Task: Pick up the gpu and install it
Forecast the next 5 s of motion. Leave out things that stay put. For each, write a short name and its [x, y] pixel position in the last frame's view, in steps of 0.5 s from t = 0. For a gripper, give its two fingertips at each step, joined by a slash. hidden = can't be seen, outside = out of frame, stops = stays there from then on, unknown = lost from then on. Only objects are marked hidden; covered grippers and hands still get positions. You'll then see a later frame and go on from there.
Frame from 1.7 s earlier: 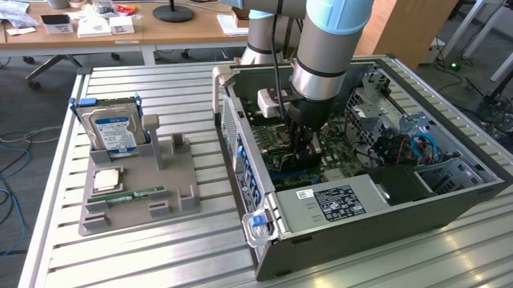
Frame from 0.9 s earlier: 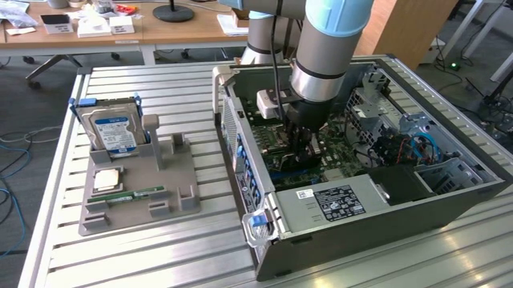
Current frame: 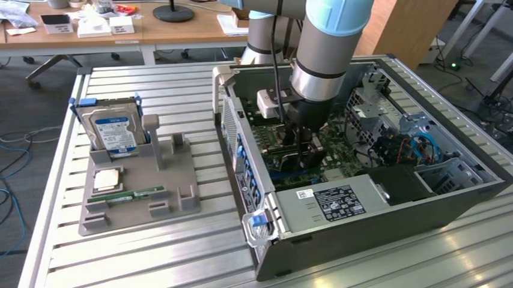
gripper: [289, 147]/[299, 168] [288, 145]/[300, 169] [289, 141]/[301, 165] [291, 136]/[303, 160] [293, 130]/[305, 154] [294, 124]/[307, 148] [295, 120]/[308, 144] stops

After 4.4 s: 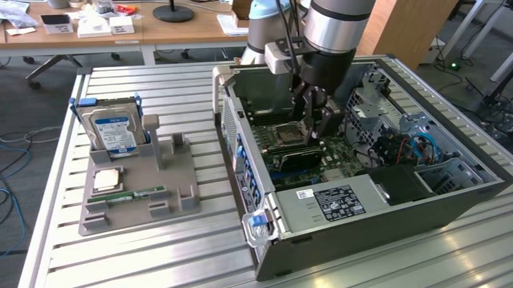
gripper: [297, 118]/[310, 142] [297, 117]/[310, 141] [297, 117]/[310, 141] [297, 117]/[310, 141] [297, 119]/[309, 140] [299, 123]/[307, 137] [301, 127]/[305, 134] [303, 130]/[303, 131] stops

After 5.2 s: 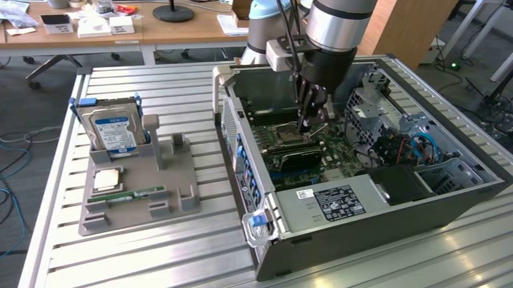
gripper: [302, 130]/[302, 130] [301, 130]/[301, 130] [301, 129]/[301, 129] [300, 130]/[300, 130] [299, 132]/[299, 133] [298, 134]/[298, 134] [298, 134]/[298, 134] [298, 134]/[298, 134] [297, 136]/[297, 136] [296, 139]/[296, 139] [295, 142]/[295, 142]

